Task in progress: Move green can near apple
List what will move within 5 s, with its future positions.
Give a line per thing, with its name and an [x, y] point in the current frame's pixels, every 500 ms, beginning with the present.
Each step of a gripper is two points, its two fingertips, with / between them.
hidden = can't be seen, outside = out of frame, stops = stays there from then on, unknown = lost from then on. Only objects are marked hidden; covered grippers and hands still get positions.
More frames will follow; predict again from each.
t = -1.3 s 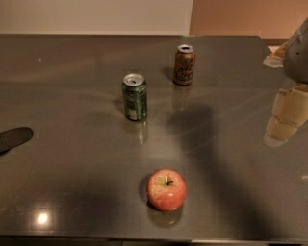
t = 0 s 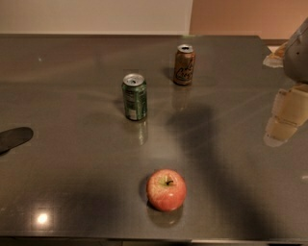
robot gripper: [272, 143]/[266, 62] [231, 144]/[226, 71] [199, 143]/[195, 77] [175, 140]/[173, 78] [154, 131]/[154, 74] [142, 122]/[145, 66] [136, 114]/[139, 62] [133, 108]/[138, 59] [136, 107]/[140, 61] [137, 104]/[138, 74] [133, 104]/[134, 82]

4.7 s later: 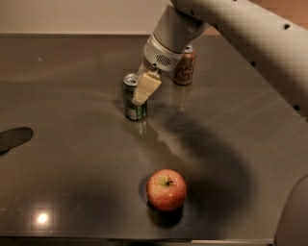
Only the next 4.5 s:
green soda can: [135, 97] [131, 100] [136, 101] [146, 102] [161, 110] [167, 123] [172, 133] [174, 139] [174, 139] [178, 142]
robot gripper: [137, 102]/[138, 78] [133, 105]/[133, 83] [138, 105]/[138, 82] [150, 108]/[148, 82] [165, 116]/[162, 87] [173, 129]/[167, 99] [180, 140]/[171, 108] [183, 146]/[173, 114] [182, 148]/[172, 114] [201, 166]/[170, 96]

